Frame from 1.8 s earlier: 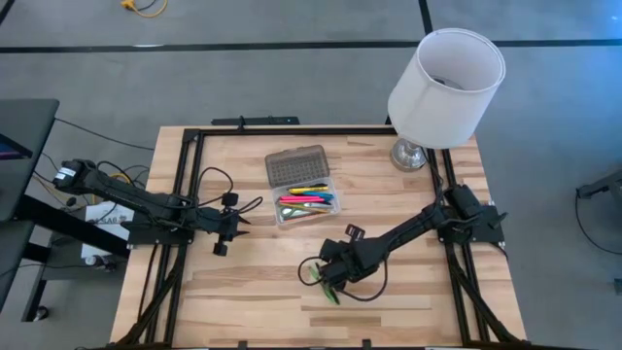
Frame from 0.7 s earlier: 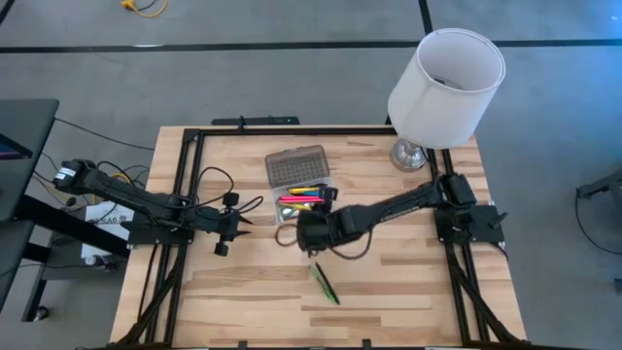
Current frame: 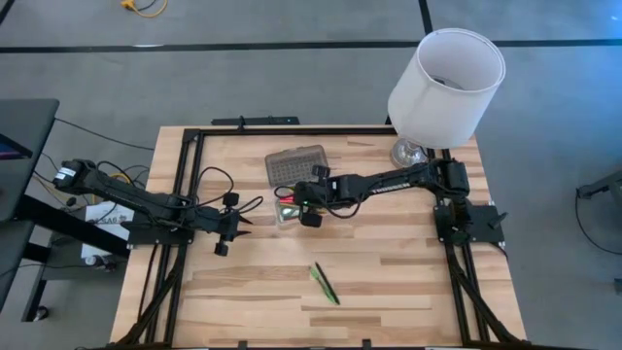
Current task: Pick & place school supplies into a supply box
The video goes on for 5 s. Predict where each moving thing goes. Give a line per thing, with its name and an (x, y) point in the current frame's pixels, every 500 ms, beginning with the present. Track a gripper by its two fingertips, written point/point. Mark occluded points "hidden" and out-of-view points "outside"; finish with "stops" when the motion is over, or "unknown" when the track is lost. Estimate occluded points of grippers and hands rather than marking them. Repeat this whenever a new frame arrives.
robot's left gripper: (253, 224)/(252, 232) (253, 224)/(252, 232) (254, 227)/(252, 235) (265, 238)/(262, 245) (276, 242)/(273, 250) (298, 268)/(293, 274) (316, 278)/(311, 283) (319, 276)/(314, 281) (319, 276)/(314, 282) (315, 278)/(311, 282) (310, 276)/(308, 278)
robot's right gripper: (304, 195)/(305, 193) (304, 194)/(306, 191) (309, 202)/(311, 194) (318, 216)/(319, 208) (331, 220)/(334, 212) (345, 239)/(347, 231) (346, 245)/(347, 237) stops

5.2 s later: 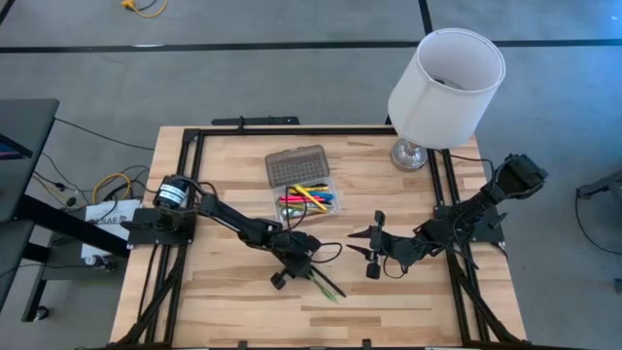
green pen: (322, 288) (307, 275) (302, 269) (282, 257) (289, 232) (300, 213) stops
robot's left gripper: (308, 275)/(307, 276) (292, 263)/(290, 265) (285, 259)/(284, 260) (272, 246)/(272, 248) (280, 228)/(279, 229) (296, 206)/(295, 208) (295, 197)/(295, 203) (292, 201)/(291, 212) (284, 227)/(281, 237) (253, 210)/(253, 220) (241, 206)/(241, 217)
robot's right gripper: (346, 245)/(347, 237) (346, 245)/(347, 237) (346, 245)/(348, 237) (346, 245)/(348, 237) (346, 245)/(348, 237) (346, 245)/(348, 237) (346, 245)/(348, 237) (344, 246)/(346, 239) (333, 262)/(333, 253) (317, 266)/(319, 258) (321, 279)/(324, 272)

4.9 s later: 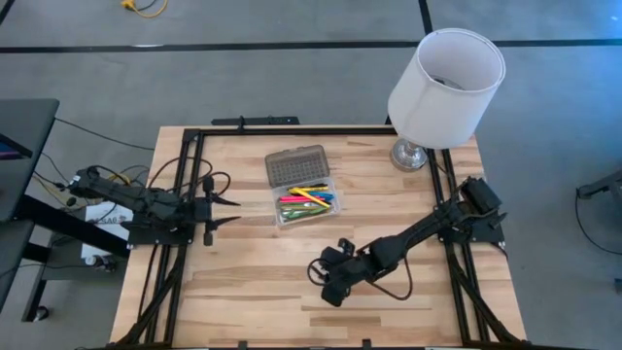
black pen: (328, 281) (328, 281) (332, 277) (337, 272) (344, 262) (342, 260) (329, 239) hidden hidden hidden hidden
robot's right gripper: (319, 278)/(321, 270) (322, 281)/(325, 274) (325, 283)/(328, 276) (338, 272)/(341, 265) (349, 260)/(350, 259) (345, 255)/(345, 255) (331, 241)/(331, 241) (318, 218)/(318, 218) (313, 198)/(314, 195) (308, 198)/(309, 195) (296, 202)/(297, 199)

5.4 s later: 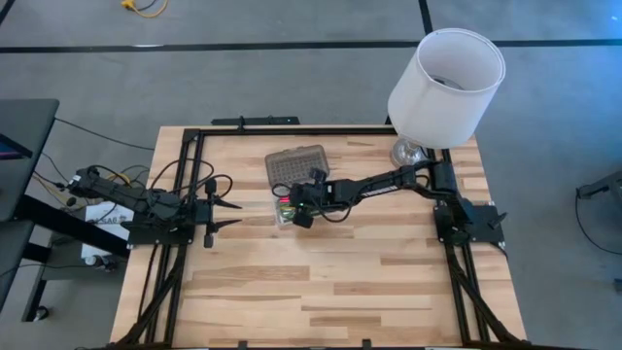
green pen: (304, 210) (304, 210) (304, 210) hidden hidden hidden hidden hidden hidden (328, 257) (328, 257)
clear supply box with gray lid: (302, 186) (302, 186) (302, 186) (303, 197) (304, 206) (310, 216) (315, 228) stops
robot's left gripper: (243, 209)/(242, 220) (243, 209)/(242, 220) (243, 209)/(242, 220) (243, 209)/(242, 220) (243, 209)/(242, 219) (243, 209)/(242, 220) (242, 208)/(242, 219) (251, 198)/(253, 208) (258, 185)/(261, 194) (266, 176)/(268, 185) (277, 174)/(278, 183)
robot's right gripper: (298, 197)/(299, 194) (297, 200)/(299, 196) (298, 212)/(302, 204) (304, 226)/(308, 217) (307, 238)/(310, 228) (320, 247)/(323, 238) (327, 260)/(330, 250) (340, 262)/(344, 253) (345, 273)/(350, 264) (349, 277)/(354, 269) (352, 273)/(357, 265)

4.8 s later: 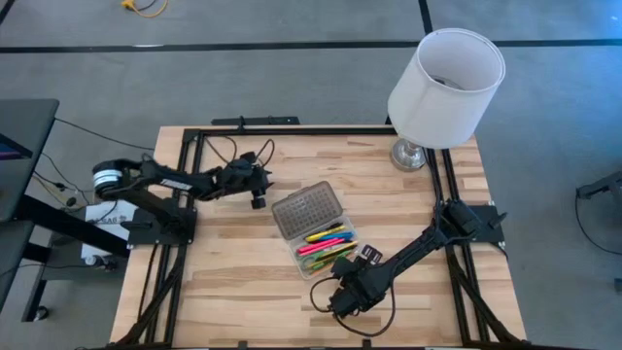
clear supply box with gray lid: (317, 229) (317, 229) (315, 229) (313, 228) (311, 227) (309, 228) (309, 230) (310, 235) stops
robot's left gripper: (272, 173)/(274, 182) (286, 177)/(286, 186) (292, 183)/(289, 192) (291, 189)/(288, 197) (293, 189)/(290, 197) (293, 191)/(290, 200) (297, 208)/(292, 216) (300, 223)/(294, 232) (300, 229)/(294, 237) (298, 218)/(293, 227) (284, 210)/(281, 219)
robot's right gripper: (348, 275)/(353, 267) (350, 269)/(355, 261) (344, 263)/(349, 255) (343, 258)/(347, 250) (343, 258)/(347, 251) (342, 256)/(346, 249) (340, 253)/(344, 246) (337, 249)/(341, 242) (336, 241)/(340, 235) (337, 246)/(341, 240) (320, 237)/(323, 230)

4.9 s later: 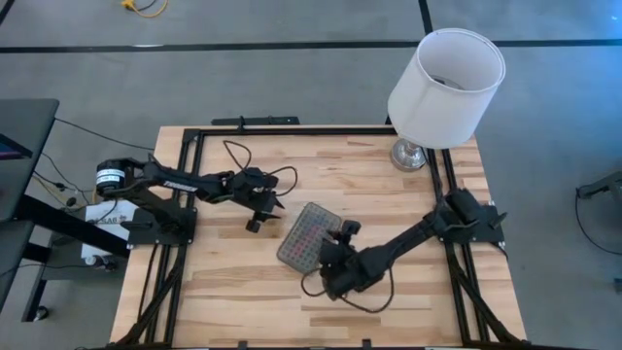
robot's left gripper: (286, 209)/(283, 217) (281, 218)/(277, 227) (282, 237)/(277, 246) (283, 242)/(277, 251) (286, 231)/(283, 240) (285, 238)/(280, 247) (285, 242)/(280, 250) (286, 243)/(281, 252) (289, 202)/(289, 213) (266, 178)/(268, 189) (263, 190)/(265, 200)
robot's right gripper: (325, 238)/(328, 231) (310, 236)/(312, 229) (309, 231)/(311, 224) (306, 229)/(307, 221) (310, 233)/(311, 225) (322, 231)/(323, 223) (322, 233)/(324, 225) (322, 233)/(324, 225) (323, 230)/(323, 221) (342, 215)/(344, 205) (354, 225)/(353, 215)

